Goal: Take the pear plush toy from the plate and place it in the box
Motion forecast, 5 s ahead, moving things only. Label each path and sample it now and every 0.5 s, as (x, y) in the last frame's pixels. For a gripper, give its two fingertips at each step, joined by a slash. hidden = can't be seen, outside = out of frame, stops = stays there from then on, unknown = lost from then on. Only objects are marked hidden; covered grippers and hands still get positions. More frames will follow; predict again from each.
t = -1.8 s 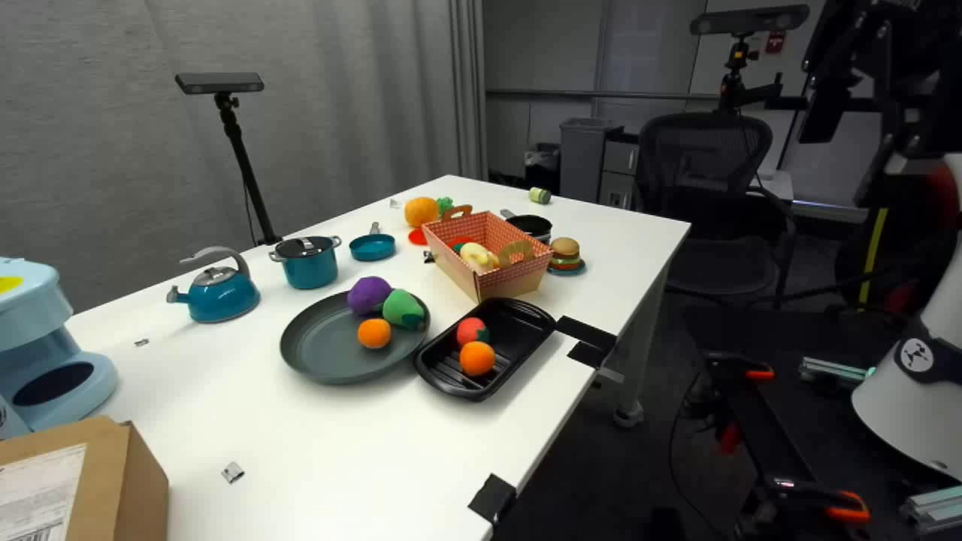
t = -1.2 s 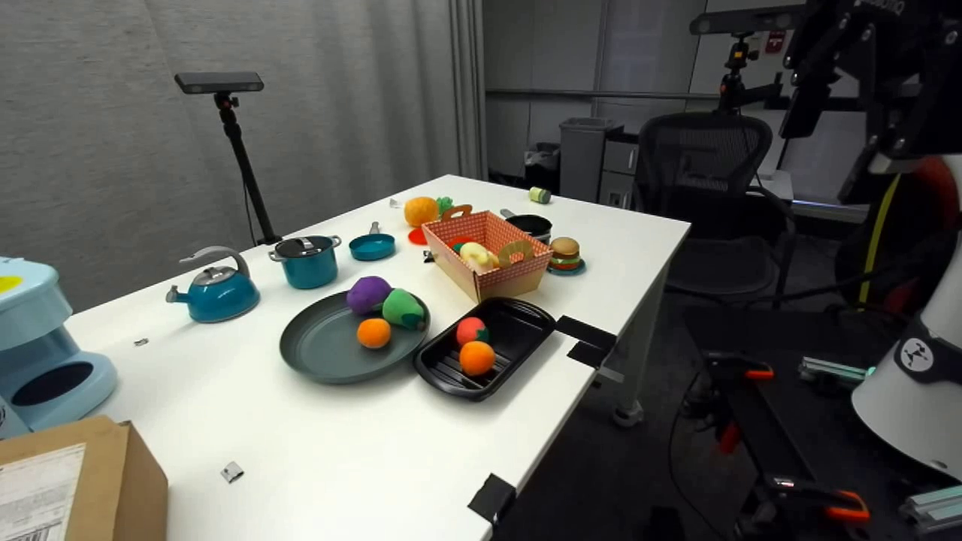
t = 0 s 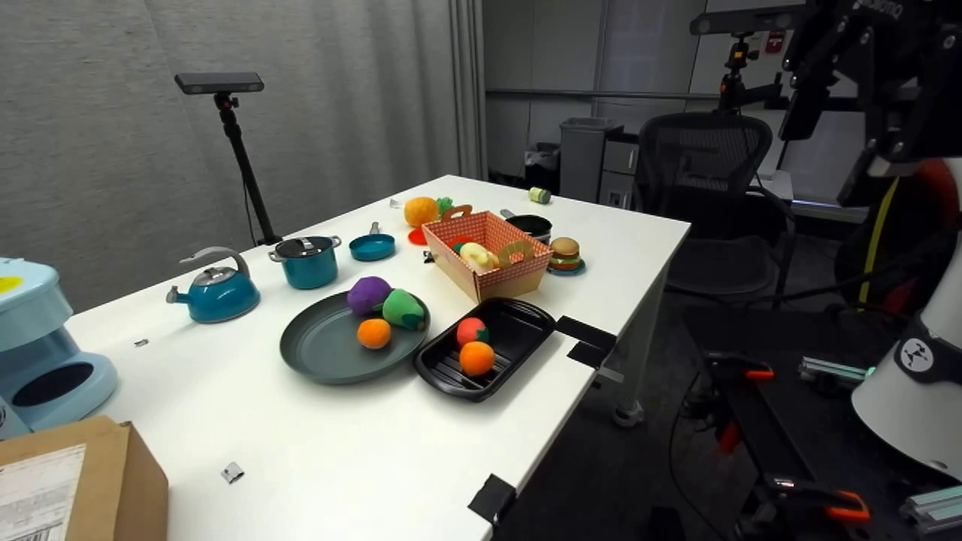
gripper: (792, 135)/(848, 196) (792, 136)/(847, 197) (772, 126)/(805, 188) (601, 120)/(587, 178) (512, 184)/(476, 243) (464, 234)/(418, 288) (445, 239)/(394, 283) (442, 246)/(389, 286) (446, 255)/(395, 295) (462, 278)/(419, 316) (451, 279)/(411, 313)

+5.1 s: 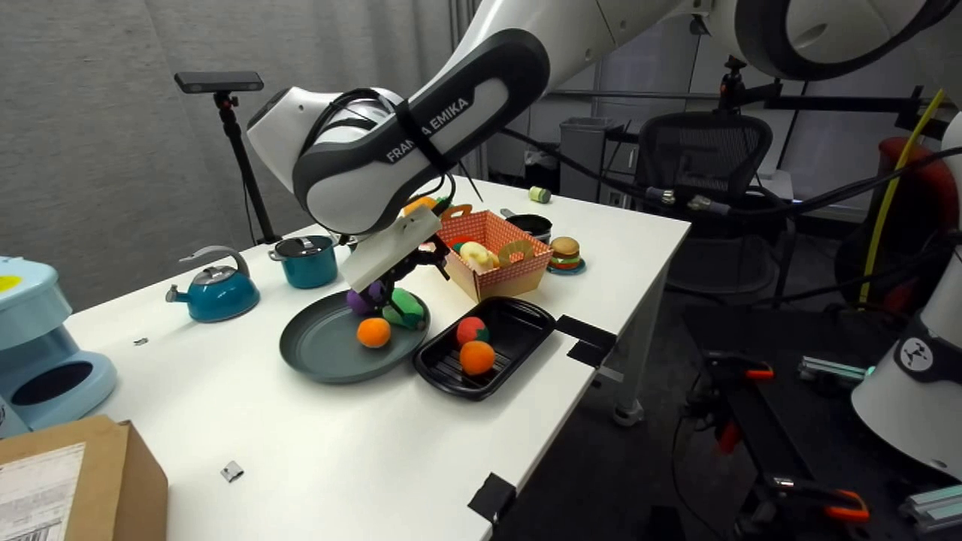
green pear plush toy: (404, 310) (404, 310) (404, 310) (404, 308) (404, 307) (404, 307) (403, 303) (400, 276) (414, 254) (423, 227) (436, 193)
gripper: (445, 276)/(405, 309) (426, 270)/(385, 299) (417, 287)/(377, 316) (418, 286)/(378, 314) (423, 283)/(384, 310) (423, 295)/(395, 315) (410, 300)/(400, 307) (406, 271)/(397, 275) (423, 251)/(414, 255) (427, 223)/(419, 225) (440, 188)/(431, 191)

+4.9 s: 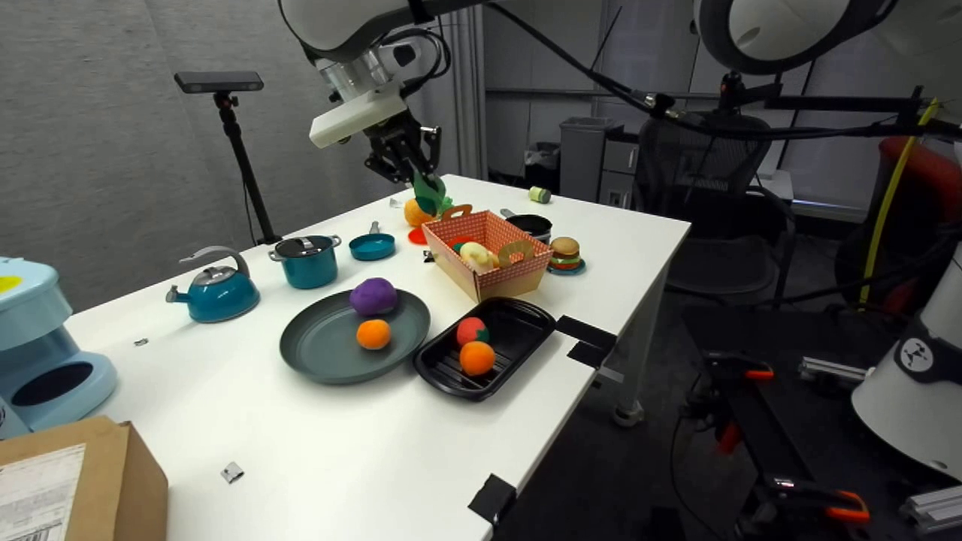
green pear plush toy: (430, 194) (474, 186) (519, 179) (566, 171) (612, 164) (581, 163) (519, 175) (488, 186) (488, 211) (502, 250) (504, 251)
gripper: (436, 191)/(427, 194) (479, 183)/(470, 188) (541, 189)/(531, 195) (596, 181)/(587, 186) (615, 157)/(606, 162) (605, 152)/(595, 156) (513, 172)/(504, 174) (489, 180)/(480, 182) (495, 186)/(465, 194) (497, 186)/(456, 200) (496, 189)/(455, 204)

